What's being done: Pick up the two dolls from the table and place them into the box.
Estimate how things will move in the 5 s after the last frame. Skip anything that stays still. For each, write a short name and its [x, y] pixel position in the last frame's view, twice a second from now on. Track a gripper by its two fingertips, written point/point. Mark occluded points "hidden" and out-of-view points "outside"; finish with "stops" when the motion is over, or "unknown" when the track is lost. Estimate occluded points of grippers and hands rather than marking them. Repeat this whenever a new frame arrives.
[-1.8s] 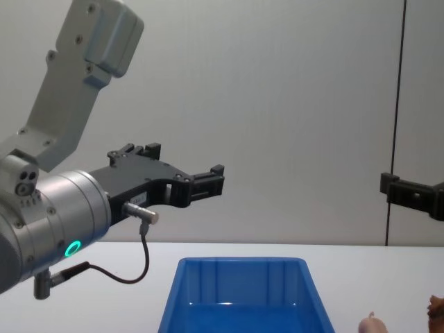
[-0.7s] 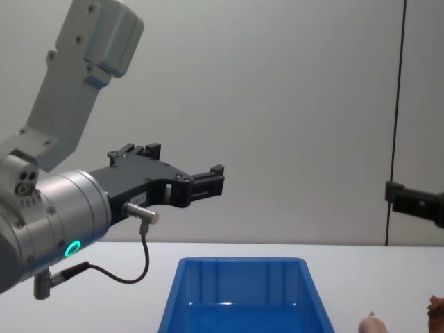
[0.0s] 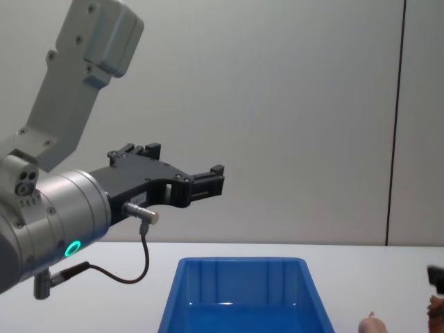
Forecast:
brown toy lion: [438, 319] [438, 319] [438, 319] [436, 318] [429, 296] [400, 249] [323, 230] [215, 318] [206, 319] [197, 320] [194, 320]
right gripper: [432, 277]/[443, 255] [436, 331]/[443, 308] outside outside [427, 307]/[442, 298] [398, 274]/[414, 265] [324, 259]/[340, 250] [250, 282]/[287, 262] [289, 289]/[335, 270] [328, 295]/[383, 277] [351, 321]/[408, 307]

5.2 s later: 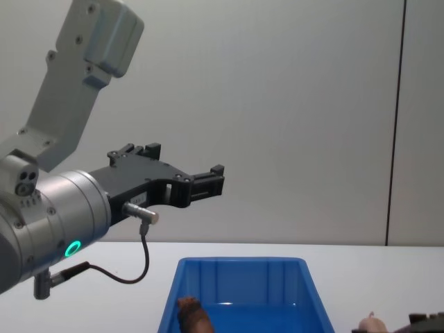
pink toy pig: [373, 327] [373, 327] [375, 327] [380, 303] [343, 252] [289, 319] [286, 330] stops
left gripper: [156, 152]/[220, 180] [156, 152]/[220, 180] [156, 152]/[220, 180] [156, 152]/[220, 180] [156, 152]/[220, 180] [156, 152]/[220, 180] [156, 152]/[220, 180] [156, 152]/[220, 180] [149, 155]/[212, 183] [104, 190]/[168, 217] [70, 249]/[132, 277]
right gripper: [357, 332]/[413, 323] outside outside [372, 327]/[392, 318] [335, 273]/[355, 264] [279, 262]/[311, 253] [264, 266]/[318, 250] [318, 268]/[371, 250] [355, 278]/[409, 257] [366, 280]/[420, 258] [370, 281]/[423, 258]

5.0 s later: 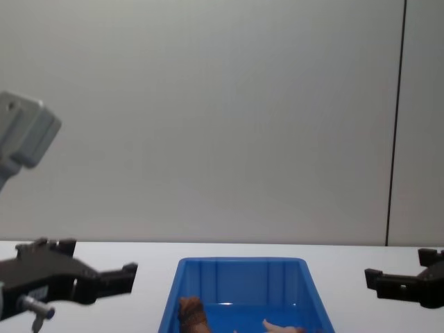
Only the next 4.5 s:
blue toy figure: hidden hidden hidden hidden hidden hidden [132, 284] [167, 253] [198, 291] [223, 322]
left gripper: [70, 249]/[132, 277] [72, 279]/[129, 303] [75, 308]/[126, 328] [93, 329]/[137, 332] [96, 332]/[111, 332] [100, 332]/[112, 332] [130, 272]/[142, 281] [160, 215]/[179, 228] [177, 188]/[215, 209] [190, 166]/[243, 194]

